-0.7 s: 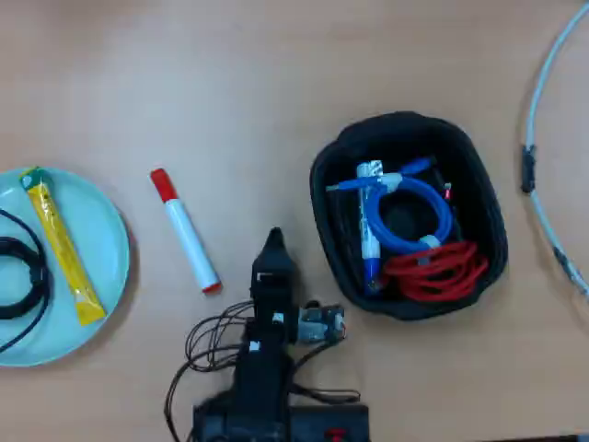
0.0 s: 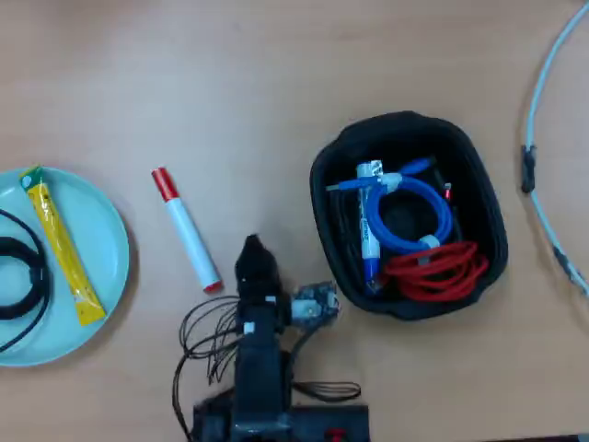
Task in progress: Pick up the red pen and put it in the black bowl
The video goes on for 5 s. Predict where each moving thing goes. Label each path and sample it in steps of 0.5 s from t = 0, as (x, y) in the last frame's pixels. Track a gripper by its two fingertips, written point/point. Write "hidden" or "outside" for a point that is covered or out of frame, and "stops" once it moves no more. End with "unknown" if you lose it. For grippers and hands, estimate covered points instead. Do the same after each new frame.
white marker pen with red cap: (186, 231) (187, 231) (187, 230) (188, 230) (187, 230) (187, 230) (183, 228) (180, 224) (186, 209) (223, 184) (285, 176)
black robot gripper: (250, 236)/(255, 236) (223, 234)/(236, 230) (195, 232)/(217, 224) (172, 232)/(202, 221) (168, 242)/(202, 227) (179, 234)/(200, 226) (174, 231)/(193, 222) (169, 226)/(189, 218) (175, 209)/(196, 205) (213, 181)/(232, 187) (277, 169)/(288, 184)

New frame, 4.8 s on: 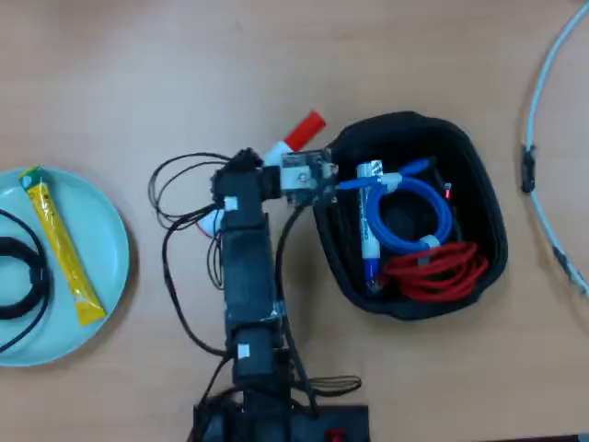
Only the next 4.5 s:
white marker pen with red cap: (261, 173) (322, 180) (382, 186) (419, 189) (416, 193) (412, 197) stops
black robot gripper: (251, 168)/(266, 182) (316, 172)/(320, 187) (382, 176)/(375, 191) (423, 180)/(409, 193) (425, 180)/(408, 198) (429, 174)/(405, 198) (428, 168)/(401, 193) (365, 183)/(351, 190) (309, 223)/(308, 224) (287, 235)/(292, 235)

